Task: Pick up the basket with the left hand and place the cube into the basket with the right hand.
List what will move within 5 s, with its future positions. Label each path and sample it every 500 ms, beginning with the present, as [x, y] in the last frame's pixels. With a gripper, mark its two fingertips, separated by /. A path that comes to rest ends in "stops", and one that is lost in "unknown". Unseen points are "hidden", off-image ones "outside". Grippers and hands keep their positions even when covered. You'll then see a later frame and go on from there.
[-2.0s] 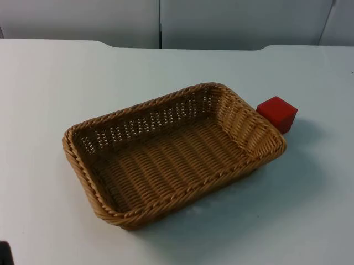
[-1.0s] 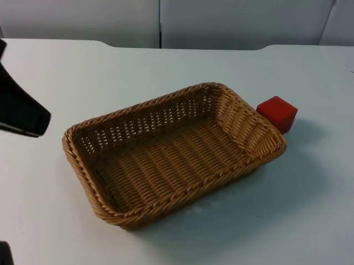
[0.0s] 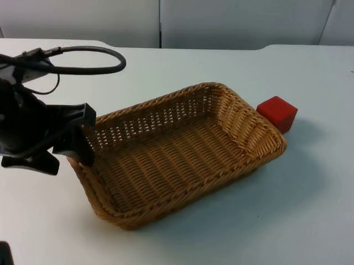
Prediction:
brown wicker basket: [171, 155] [174, 154] [180, 172] [190, 110] [155, 92] [158, 90] [166, 81] stops
robot's left gripper: [60, 173]/[90, 165] [71, 191]/[97, 182] [85, 171]/[93, 168] [97, 111]/[103, 107] [59, 100]/[65, 95] [61, 99]/[66, 94] [68, 94]/[73, 89] stops

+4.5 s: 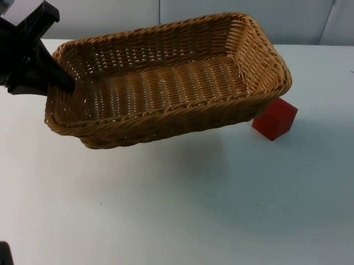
brown wicker basket: [166, 82] [166, 82] [166, 82] [166, 82] [166, 82] [166, 82] [165, 83] [160, 82] [153, 95] [146, 84] [143, 84]
robot's left gripper: [68, 94]/[73, 89] [68, 94]/[73, 89] [68, 94]/[73, 89] [68, 94]/[73, 89] [68, 94]/[73, 89] [68, 94]/[73, 89] [68, 94]/[73, 89] [68, 94]/[73, 89] [62, 96]/[68, 91] [56, 93]/[62, 89] [55, 93]/[61, 88]
robot's right gripper: outside outside outside [324, 70]/[338, 63] [353, 73]/outside outside [341, 118]/outside [292, 106]/[319, 98] [281, 129]/[305, 116] [261, 99]/[285, 88] [259, 105]/[282, 95]

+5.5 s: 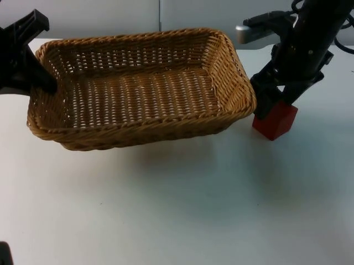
brown wicker basket: [141, 89] [146, 89] [149, 85] [153, 79] [164, 86] [164, 85] [164, 84] [164, 84] [164, 85] [165, 82] [164, 85]
red cube: [275, 118] [279, 112] [283, 109] [283, 109] [283, 109] [283, 109] [282, 109] [282, 109] [282, 109] [286, 78] [311, 63]
robot's left gripper: [54, 94]/[60, 90] [56, 94]/[62, 89] [58, 93]/[64, 88] [60, 91]/[65, 86] [67, 93]/[73, 88] stops
robot's right gripper: [256, 117]/[278, 107] [263, 120]/[287, 108] [270, 104]/[295, 92] [274, 95]/[302, 84] [278, 99]/[311, 90] [272, 109]/[303, 100] [269, 105]/[300, 97] [266, 110]/[293, 103] [266, 110]/[292, 104] [268, 80]/[295, 74] [289, 69]/[317, 61]

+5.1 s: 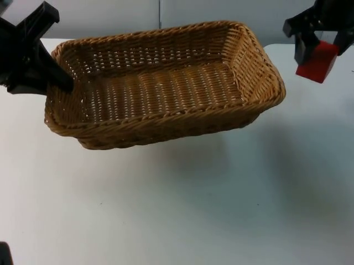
brown wicker basket: [164, 86] [164, 85] [164, 85] [164, 85] [164, 85] [164, 85] [163, 87] [162, 88] [161, 89] [160, 90] [166, 93]
red cube: [318, 61] [316, 14] [265, 1] [226, 22] [193, 50] [164, 73] [152, 80] [140, 87] [136, 89] [134, 90] [139, 94]
robot's left gripper: [67, 93]/[73, 88] [67, 93]/[73, 88] [67, 93]/[73, 88] [67, 93]/[73, 88] [67, 93]/[73, 88] [67, 94]/[72, 88] [66, 93]/[72, 88] [66, 93]/[72, 88] [66, 93]/[72, 88] [65, 92]/[70, 87] [75, 121]/[81, 116]
robot's right gripper: [298, 64]/[327, 57] [309, 8]/[340, 8] outside outside [152, 2]/[184, 5] [147, 23]/[182, 25] outside outside outside outside outside

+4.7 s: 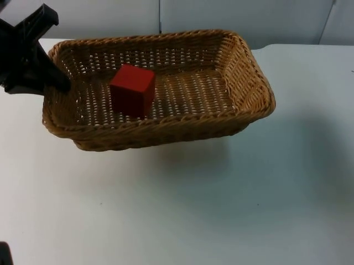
brown wicker basket: [158, 91] [171, 94] [183, 98] [185, 120] [184, 142] stops
red cube: [133, 91] [143, 96] [154, 101] [168, 121] [181, 141] stops
robot's left gripper: [64, 93]/[70, 88] [84, 116]/[89, 111] [91, 103]/[95, 98] [84, 114]/[103, 92] [55, 83]/[60, 77] outside outside stops

